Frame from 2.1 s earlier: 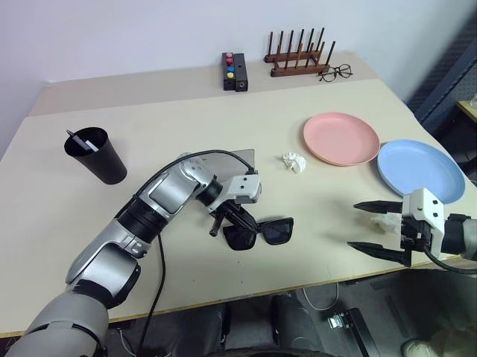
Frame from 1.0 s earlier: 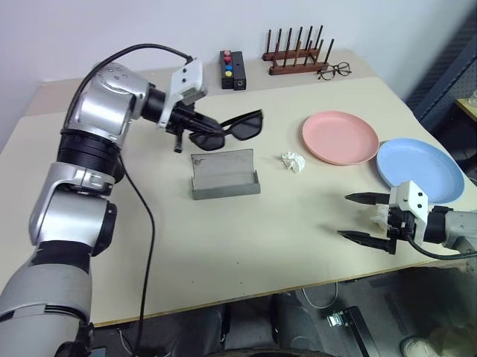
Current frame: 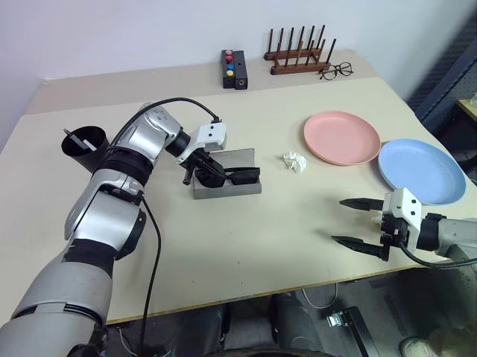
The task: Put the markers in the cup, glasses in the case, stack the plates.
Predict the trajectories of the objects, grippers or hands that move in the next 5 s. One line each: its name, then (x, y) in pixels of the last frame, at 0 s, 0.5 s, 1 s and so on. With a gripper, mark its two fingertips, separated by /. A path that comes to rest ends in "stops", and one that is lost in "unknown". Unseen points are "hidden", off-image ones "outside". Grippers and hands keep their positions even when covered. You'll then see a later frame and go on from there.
gray glasses case: (226, 176) (226, 176) (226, 176) (226, 176) (226, 176) (226, 180) (226, 186) stops
left gripper: (227, 176)/(225, 178) (232, 138)/(232, 164) (230, 123)/(234, 148) (227, 140)/(229, 154) (223, 147)/(224, 152) (222, 157)/(222, 163) (223, 172)/(224, 178) (238, 174)/(238, 183) (271, 155)/(275, 176) (286, 155)/(294, 189) (290, 154)/(299, 191)
right gripper: (338, 202)/(331, 237) (339, 196)/(330, 230) (339, 193)/(330, 227) (340, 191)/(330, 225) (340, 187)/(329, 221) (340, 190)/(329, 223) (341, 193)/(331, 225) (364, 183)/(349, 213) (400, 162)/(375, 187) (416, 170)/(390, 190) (399, 175)/(376, 194)

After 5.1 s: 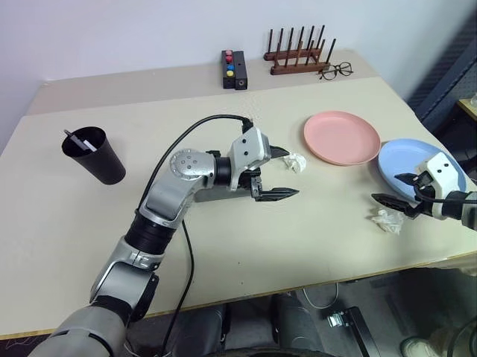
blue plate: (421, 171) (413, 167) (409, 162) (379, 146) (340, 135) (333, 132) (330, 132) (329, 132) (329, 132) (329, 131) (325, 130)
pink plate: (341, 138) (330, 135) (327, 133) stops
crumpled white tissue: (388, 219) (388, 219) (388, 219) (388, 219) (388, 219) (388, 219) (388, 219) (384, 208) (378, 188) (357, 144) (314, 138)
left gripper: (291, 153)/(300, 191) (287, 154)/(298, 192) (283, 154)/(294, 191) (267, 149)/(283, 180) (250, 145)/(270, 171) (244, 147)/(266, 171) (262, 181)/(271, 214) (269, 187)/(273, 223) (272, 185)/(276, 220) (269, 177)/(275, 212) (251, 163)/(264, 196)
right gripper: (394, 176)/(371, 195) (384, 181)/(380, 184) (384, 173)/(381, 176) (362, 154)/(356, 164) (327, 142)/(317, 159) (340, 131)/(326, 156) (373, 184)/(364, 209) (377, 193)/(370, 211) (371, 183)/(367, 192) (355, 142)/(349, 150) (329, 130)/(313, 150)

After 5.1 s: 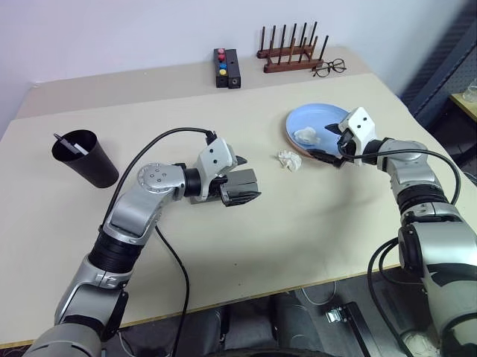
crumpled white tissue: (290, 160) (290, 160) (290, 160) (290, 160) (290, 160) (290, 160) (290, 160) (290, 160) (289, 161) (288, 161) (291, 150)
left gripper: (247, 161)/(262, 193) (243, 158)/(256, 188) (243, 158)/(256, 188) (244, 157)/(258, 188) (244, 157)/(259, 187) (245, 157)/(260, 187) (243, 156)/(259, 185) (238, 154)/(254, 182) (230, 150)/(247, 178) (223, 149)/(241, 177) (225, 148)/(244, 176)
right gripper: (324, 127)/(306, 150) (310, 126)/(296, 152) (310, 127)/(295, 152) (310, 127)/(295, 152) (311, 126)/(296, 152) (312, 126)/(296, 152) (306, 132)/(292, 158) (292, 146)/(281, 171) (285, 155)/(275, 177) (281, 157)/(275, 170) (285, 149)/(283, 153)

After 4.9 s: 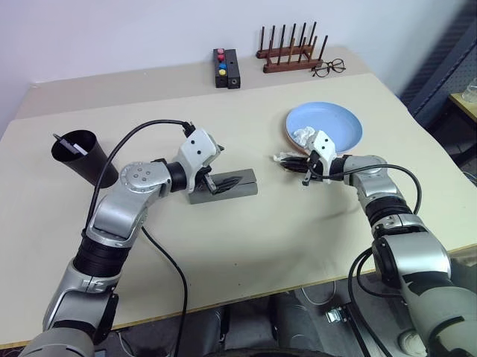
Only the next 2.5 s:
crumpled white tissue: (288, 160) (305, 109) (334, 137) (338, 138) (340, 140) (344, 142)
left gripper: (224, 148)/(243, 176) (227, 147)/(246, 175) (228, 146)/(247, 173) (211, 149)/(233, 175) (173, 183)/(197, 209) (156, 190)/(183, 216)
right gripper: (282, 159)/(279, 164) (299, 108)/(297, 112) (319, 112)/(297, 134) (324, 120)/(307, 147) (360, 168)/(344, 195) (386, 181)/(367, 205)

